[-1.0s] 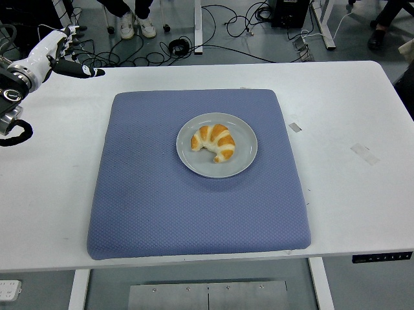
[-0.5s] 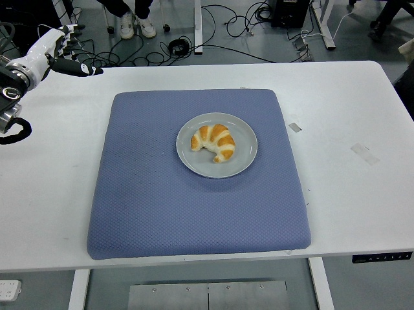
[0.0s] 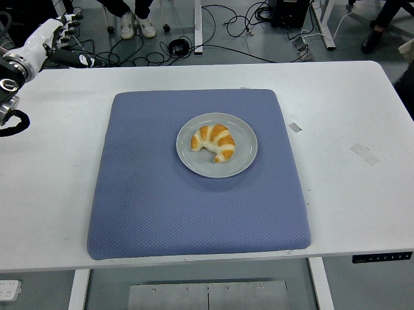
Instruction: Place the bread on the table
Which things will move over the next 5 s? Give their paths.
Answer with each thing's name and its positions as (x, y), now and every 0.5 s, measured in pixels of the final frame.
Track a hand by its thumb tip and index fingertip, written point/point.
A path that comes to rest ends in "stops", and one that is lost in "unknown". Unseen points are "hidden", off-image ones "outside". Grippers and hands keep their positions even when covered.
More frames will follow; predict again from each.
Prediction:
white and black robot hand: (101, 63)/(83, 17) (113, 62)/(98, 13) (142, 60)/(135, 7) (177, 80)/(181, 27) (192, 98)/(202, 44) (192, 114)/(204, 62) (195, 127)/(210, 75) (194, 140)/(212, 91) (200, 153)/(222, 106) (204, 154)/(226, 111) (207, 157)/(228, 118)

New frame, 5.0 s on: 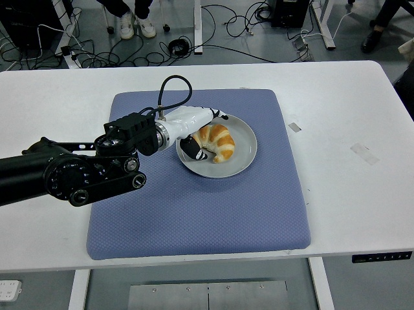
golden croissant: (214, 141) (214, 142) (214, 145) (212, 141) (178, 115) (146, 106) (132, 110) (139, 116) stops
white and black robot hand: (207, 157)/(228, 118) (208, 155)/(226, 125) (210, 153)/(226, 129) (209, 147)/(224, 125) (175, 121)/(187, 99) (143, 112)/(153, 90) (130, 116)/(138, 93) (138, 122)/(146, 99) (141, 115)/(142, 79) (136, 86)/(124, 36) (126, 63)/(107, 14)

